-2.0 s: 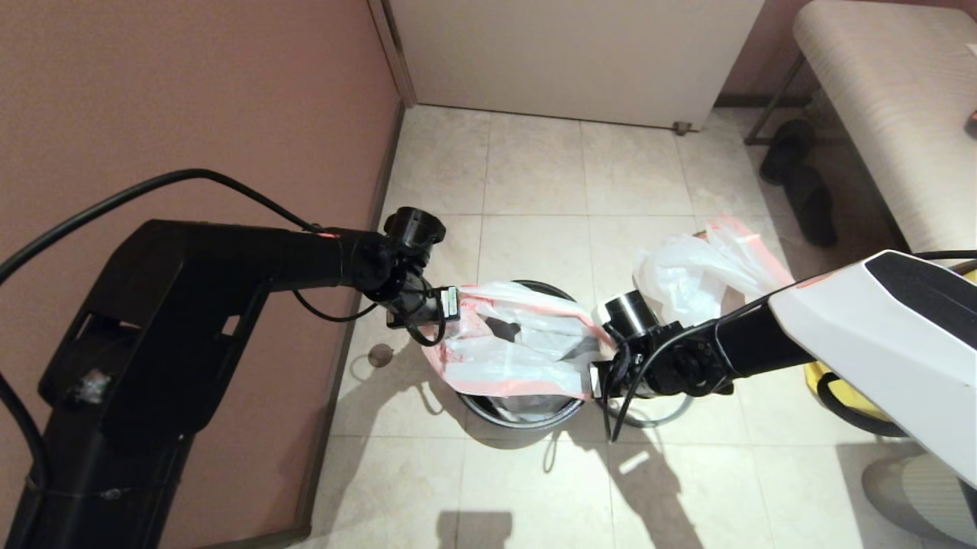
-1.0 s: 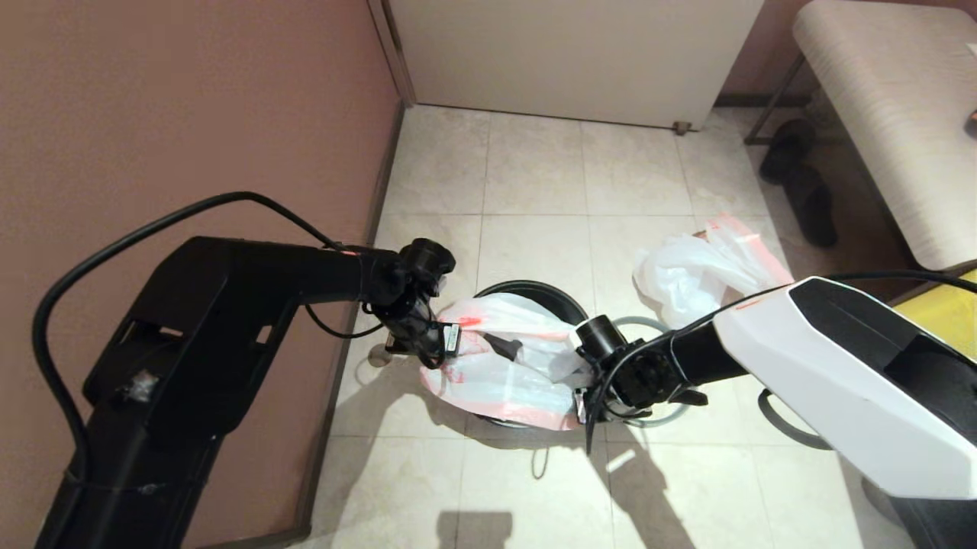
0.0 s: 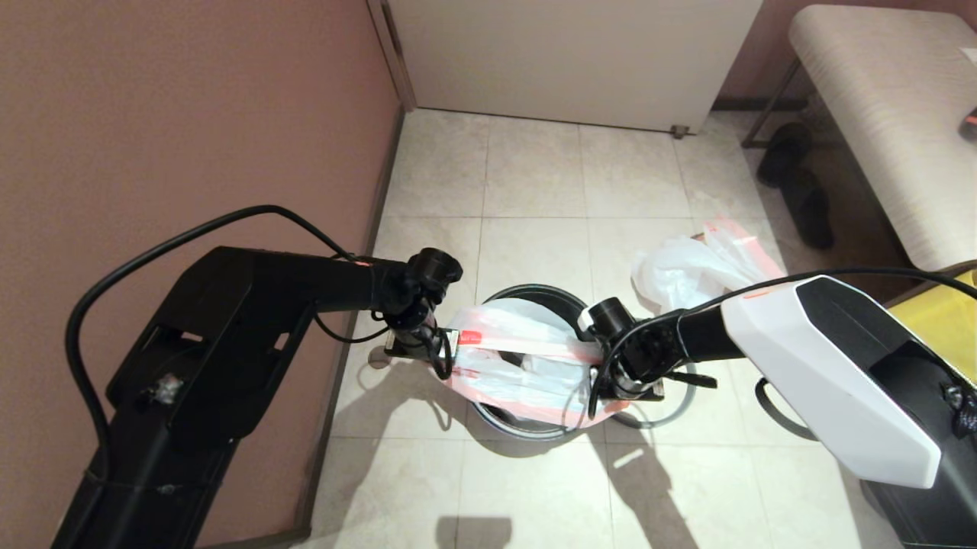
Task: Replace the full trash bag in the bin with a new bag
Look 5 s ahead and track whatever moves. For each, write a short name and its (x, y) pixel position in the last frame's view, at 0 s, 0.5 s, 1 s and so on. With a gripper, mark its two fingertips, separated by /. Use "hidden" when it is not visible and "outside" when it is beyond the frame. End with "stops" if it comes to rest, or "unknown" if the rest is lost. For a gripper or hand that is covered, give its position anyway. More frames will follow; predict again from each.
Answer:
white plastic bag with red trim: (524, 363) (517, 354) (520, 354) (524, 343) (526, 323) (531, 302) (535, 294) stops
round trash bin: (531, 361) (544, 347) (545, 344) (544, 335) (542, 321) (545, 307) (541, 299) (539, 293) stops
robot's left gripper: (424, 355)/(425, 355) (424, 351)/(425, 351) (425, 355)/(426, 356) (426, 349)/(426, 349) (439, 318)/(439, 318) (439, 299)/(440, 299) (432, 298)/(432, 298) (427, 291)/(427, 291) (435, 288)/(435, 287) (448, 271)/(449, 271) (453, 284)/(465, 277)
robot's right gripper: (626, 400)/(627, 400) (604, 417)/(605, 417) (608, 410)/(609, 410) (620, 377)/(621, 377) (627, 354)/(628, 354) (639, 334)/(640, 334) (648, 343)/(649, 343) (652, 330)/(653, 331) (644, 327)/(645, 327) (622, 320)/(623, 320) (628, 324)/(630, 324)

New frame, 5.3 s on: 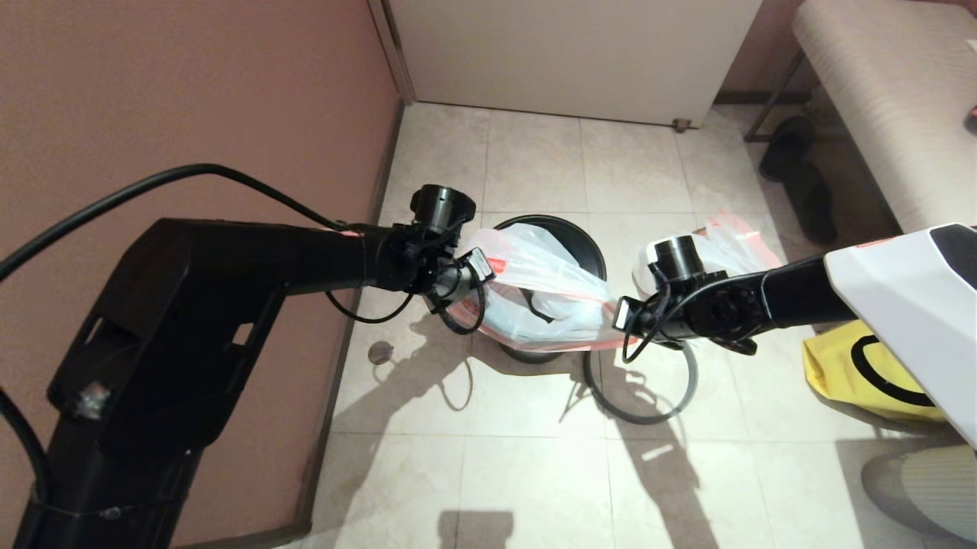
white plastic bag with red trim: (533, 290) (536, 290) (537, 291) (540, 299) (542, 309) (545, 318) (545, 317) (547, 313) (554, 315) (558, 319) (557, 322)
round trash bin: (539, 290) (539, 290) (539, 290) (541, 294) (544, 299) (546, 305) (551, 309) (555, 311) stops
robot's left gripper: (457, 293)/(485, 277) (457, 315)/(498, 292) (465, 321)/(494, 306) (476, 311)/(481, 308) (476, 308)/(481, 305) (480, 314)/(485, 312) (483, 316)/(488, 314) (493, 322)/(498, 320) (498, 333)/(504, 330) (503, 340)/(509, 338) (509, 348)/(516, 346)
robot's right gripper: (631, 324)/(632, 324) (633, 323)/(634, 324) (634, 320)/(635, 320) (622, 342)/(623, 342) (615, 353)/(616, 354) (609, 371)/(610, 371) (582, 388)/(584, 388) (600, 360)/(601, 360) (625, 334)/(626, 334) (643, 310)/(644, 310) (644, 309)/(645, 309)

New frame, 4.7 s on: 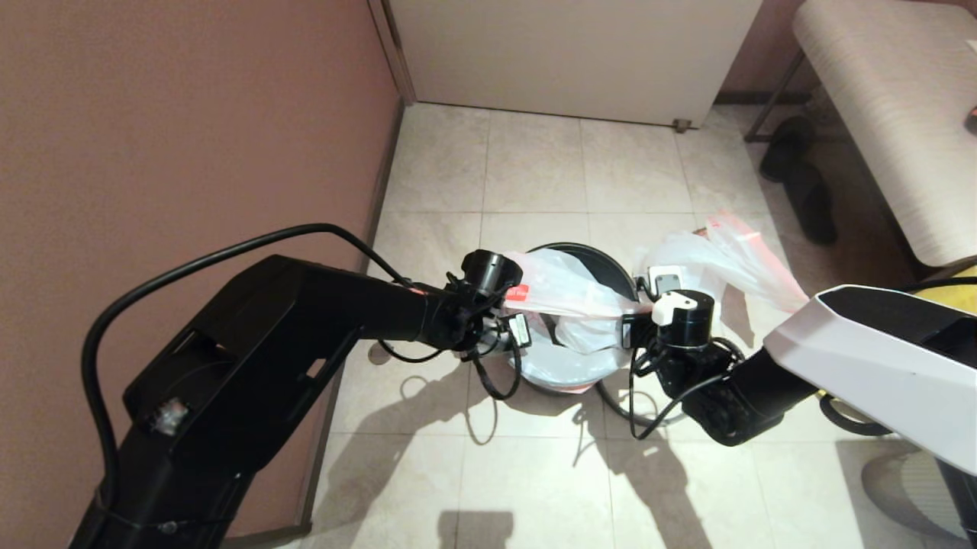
white plastic bag with red trim: (559, 320) (556, 323) (568, 337) (584, 354) (578, 345) (571, 333) (563, 322) (562, 327) (560, 331) stops
round trash bin: (559, 316) (555, 319) (564, 334) (576, 351) (572, 345) (566, 338) (560, 331) (558, 334) stops
robot's left gripper: (507, 343)/(514, 342) (503, 352)/(510, 351) (504, 368)/(511, 367) (507, 378)/(513, 378) (508, 357)/(514, 356) (503, 330)/(509, 329) (496, 336)/(503, 334) (498, 348)/(504, 346) (496, 348)/(502, 346) (498, 348)/(504, 346) (504, 353)/(510, 351)
robot's right gripper: (646, 305)/(647, 305) (635, 306)/(636, 306) (642, 302)/(643, 302) (640, 291)/(641, 292) (637, 294)/(638, 294) (647, 277)/(648, 278) (618, 292)/(619, 292) (565, 307)/(566, 307) (550, 300)/(551, 300) (552, 267)/(553, 267) (549, 258)/(550, 258)

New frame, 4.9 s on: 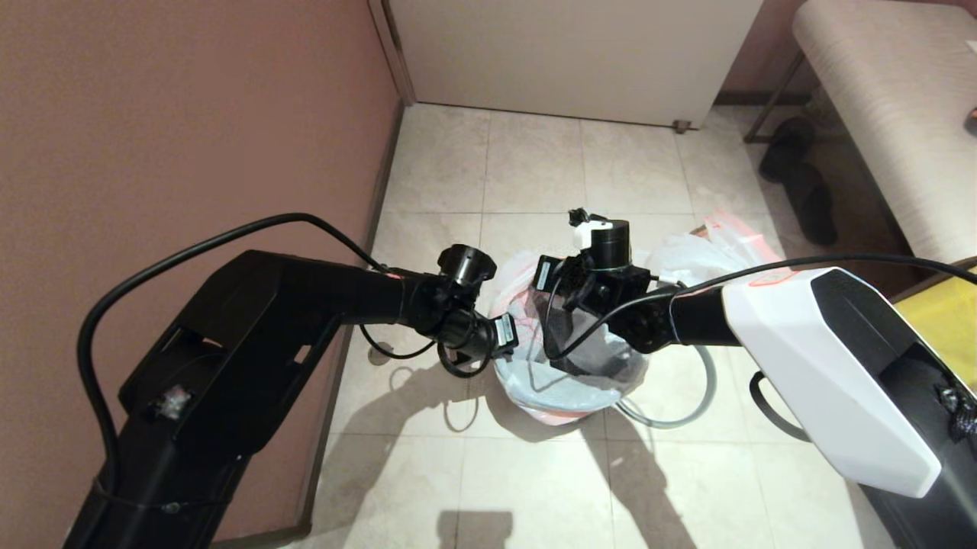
white plastic bag with red trim: (565, 335) (560, 333) (555, 330) (553, 330) (564, 342) (564, 352) (559, 361) (557, 364) (556, 357) (558, 340) (559, 323)
round trash bin: (560, 342) (556, 339) (553, 337) (551, 337) (560, 347) (560, 356) (556, 364) (554, 367) (553, 360) (553, 345) (554, 330)
robot's left gripper: (502, 352)/(508, 350) (517, 353)/(523, 351) (495, 343)/(501, 342) (493, 347)/(499, 346) (500, 357)/(506, 356) (500, 360)/(506, 358) (493, 345)/(499, 343) (490, 340)/(497, 338) (488, 336)/(495, 333) (490, 340)/(497, 338) (490, 321)/(496, 319)
robot's right gripper: (548, 263)/(549, 263) (555, 252)/(556, 252) (572, 250)/(573, 250) (572, 263)/(573, 263) (585, 250)/(586, 250) (602, 277)/(603, 277) (597, 316)/(598, 316) (594, 339)/(595, 340) (598, 346)/(599, 346) (607, 302)/(608, 303) (613, 333)/(614, 334)

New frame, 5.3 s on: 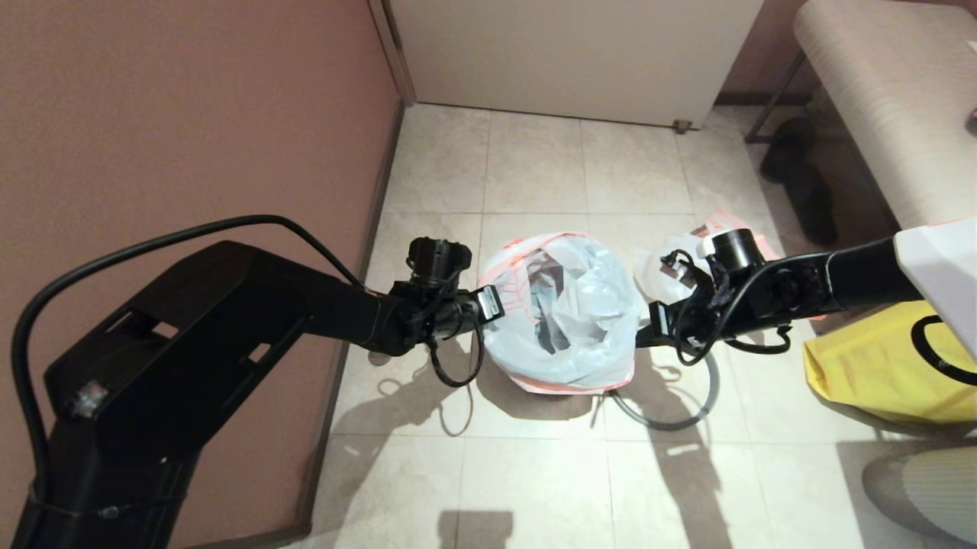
white plastic bag with red trim: (560, 314) (563, 314) (554, 325) (540, 328) (535, 328) (534, 328) (534, 328) (534, 328) (533, 326) (532, 325) (537, 334)
round trash bin: (554, 322) (556, 322) (550, 330) (538, 332) (534, 332) (533, 332) (533, 332) (533, 332) (533, 332) (533, 332) (537, 341)
robot's left gripper: (488, 310)/(494, 307) (487, 302)/(493, 300) (488, 315)/(495, 314) (469, 313)/(499, 307) (466, 292)/(512, 282) (481, 270)/(511, 270) (526, 265)/(527, 266) (520, 275)/(521, 275) (512, 248)/(513, 248) (503, 249)/(504, 249) (492, 267)/(492, 268)
robot's right gripper: (625, 342)/(626, 343) (628, 369)/(629, 369) (618, 323)/(619, 323) (614, 318)/(615, 319) (613, 316)/(614, 316) (614, 310)/(615, 310) (618, 302)/(619, 303) (616, 299)/(617, 299) (613, 297)/(614, 297) (612, 298)/(613, 298) (609, 290)/(610, 290)

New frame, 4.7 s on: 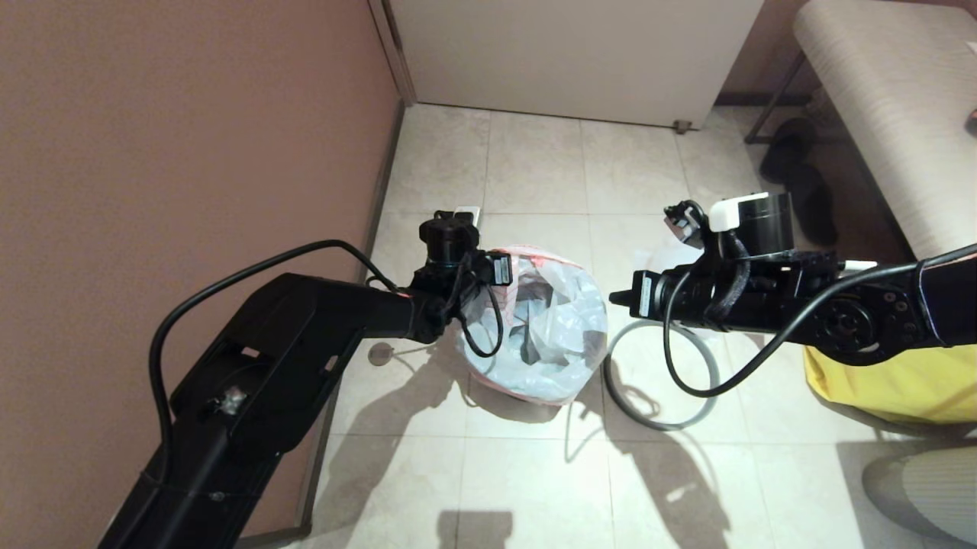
white plastic bag with red trim: (531, 325) (540, 339) (553, 354) (561, 364) (561, 364) (561, 359) (559, 351) (555, 355) (553, 362) stops
round trash bin: (533, 332) (539, 345) (550, 358) (558, 368) (558, 369) (558, 366) (557, 362) (554, 364) (551, 368) stops
robot's left gripper: (497, 254)/(498, 254) (493, 274)/(494, 274) (500, 291)/(501, 291) (511, 302)/(512, 303) (513, 298)/(514, 298) (513, 294)/(514, 294) (510, 286)/(511, 286) (507, 285)/(508, 285) (508, 286)/(509, 286) (506, 284)/(507, 284) (505, 277)/(506, 277)
robot's right gripper: (612, 296)/(613, 296) (609, 291)/(610, 291) (607, 298)/(608, 298) (599, 319)/(600, 319) (572, 333)/(573, 333) (559, 299)/(561, 299) (569, 283)/(570, 283) (569, 269)/(570, 269) (577, 275)/(578, 275) (597, 289)/(598, 289) (605, 310)/(606, 310)

